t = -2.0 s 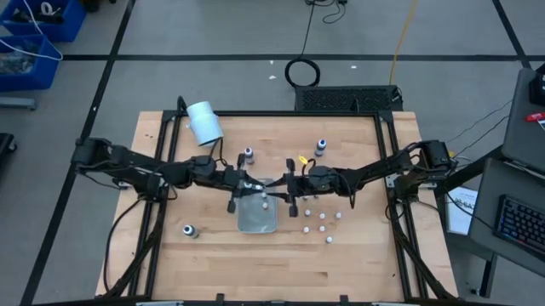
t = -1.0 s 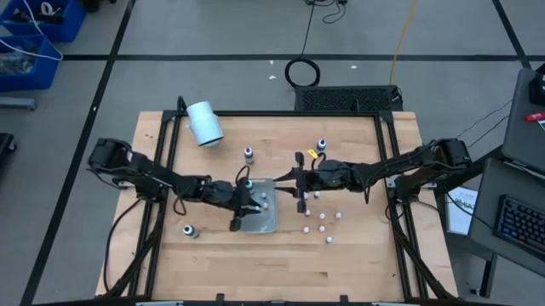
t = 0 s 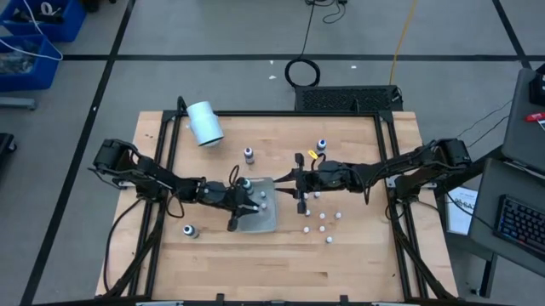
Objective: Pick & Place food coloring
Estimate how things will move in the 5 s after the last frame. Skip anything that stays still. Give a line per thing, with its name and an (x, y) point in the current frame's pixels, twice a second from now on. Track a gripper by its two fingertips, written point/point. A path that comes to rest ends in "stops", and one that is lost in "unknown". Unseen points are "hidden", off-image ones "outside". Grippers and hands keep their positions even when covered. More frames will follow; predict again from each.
small white-capped food coloring bottle: (255, 208) (255, 206) (256, 205) (258, 204) (261, 201) (265, 196) (270, 191) stops
robot's left gripper: (260, 208)/(260, 212) (260, 206)/(260, 210) (261, 204)/(261, 209) (265, 203)/(264, 207) (266, 202)/(265, 207) (261, 194)/(259, 208) (257, 187)/(255, 201) (258, 184)/(257, 198) (263, 181)/(262, 194) (278, 177)/(278, 190) (277, 181)/(277, 194)
robot's right gripper: (273, 188)/(273, 182) (272, 200)/(272, 195) (262, 210)/(261, 200) (257, 207)/(256, 198) (257, 204)/(256, 201) (255, 204)/(255, 201) (264, 186)/(264, 184) stops

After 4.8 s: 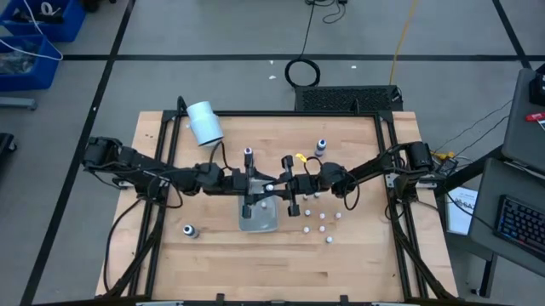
small white-capped food coloring bottle: (270, 188) (266, 192) (264, 193) stops
robot's left gripper: (278, 180)/(278, 193) (272, 185)/(271, 197) (271, 186)/(270, 198) (267, 184)/(267, 196) (267, 184)/(266, 196) (267, 190)/(266, 197) (267, 187)/(267, 195) (269, 187)/(269, 193) (269, 186)/(268, 195) (269, 189)/(268, 194) (263, 190)/(263, 194)
robot's right gripper: (264, 189)/(263, 186) (261, 193)/(261, 191) (259, 195)/(258, 192) (259, 195)/(259, 192) (259, 195)/(259, 193) (259, 195)/(259, 192) (259, 195)/(259, 192) (259, 195)/(259, 192) (259, 195)/(258, 192) (259, 195)/(259, 192) (263, 200)/(262, 191)

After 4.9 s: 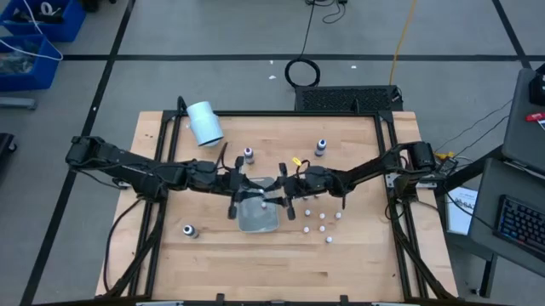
small white-capped food coloring bottle: (261, 191) (258, 203) (256, 209) (262, 217) (266, 216) (268, 219) (268, 222) (268, 225) stops
robot's left gripper: (265, 189)/(265, 193) (262, 203)/(262, 206) (260, 208)/(260, 211) (268, 217)/(267, 221) (272, 215)/(271, 218) (274, 218)/(274, 221) (275, 222)/(274, 225) (275, 221)/(274, 226) (277, 219)/(274, 227) (264, 208)/(261, 217) (245, 188)/(244, 196)
robot's right gripper: (261, 199)/(260, 192) (270, 195)/(270, 185) (273, 192)/(273, 182) (273, 191)/(273, 181) (274, 191)/(273, 181) (274, 191)/(273, 181) (273, 191)/(273, 181) (273, 190)/(273, 181) (273, 190)/(273, 181) (283, 193)/(283, 183) (320, 187)/(323, 179)

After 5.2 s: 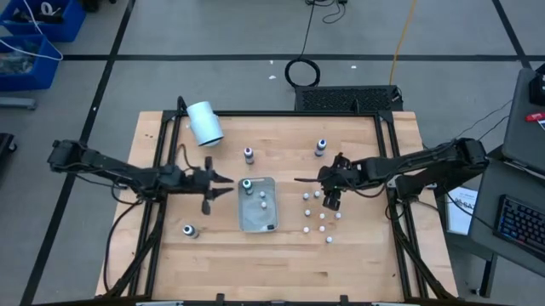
small white-capped food coloring bottle: (306, 196) (306, 196) (306, 196) (306, 196) (306, 196) (300, 202) (296, 207) stops
robot's right gripper: (321, 188)/(323, 180) (318, 193)/(319, 185) (316, 196)/(317, 189) (315, 197)/(316, 189) (315, 194)/(316, 190) (303, 189)/(304, 187) (282, 186)/(282, 184) (270, 195)/(269, 193) (267, 191)/(267, 188) (270, 193)/(270, 191) (272, 193)/(271, 191)

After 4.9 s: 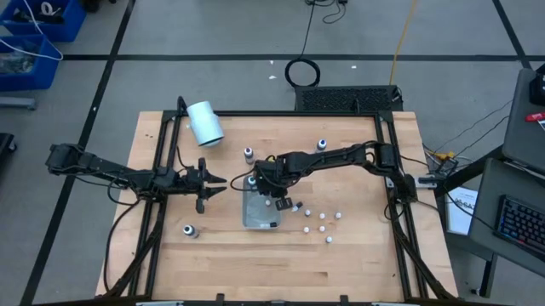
robot's right gripper: (272, 193)/(271, 191) (272, 194)/(271, 190) (274, 186)/(273, 181) (297, 206)/(296, 201) (295, 214)/(291, 206) (295, 214)/(292, 206) (293, 212)/(290, 205) (294, 211)/(291, 205) (294, 211)/(291, 205) (295, 208)/(294, 204) (298, 204)/(297, 202)

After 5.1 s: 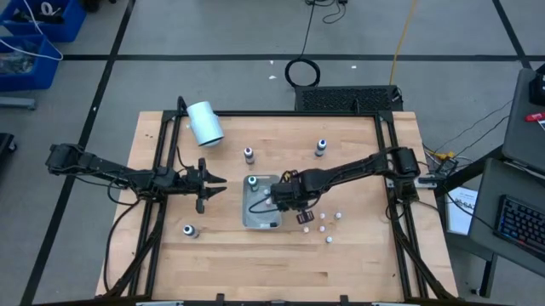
small white-capped food coloring bottle: hidden (262, 206) (256, 207) (251, 208) (254, 209) stops
robot's right gripper: (295, 201)/(294, 199) (262, 207)/(262, 205) (254, 208)/(254, 208) (261, 207)/(261, 207) (301, 203)/(301, 198) (308, 216)/(307, 207) (306, 216)/(306, 207) (306, 214)/(305, 207) (307, 215)/(307, 209) stops

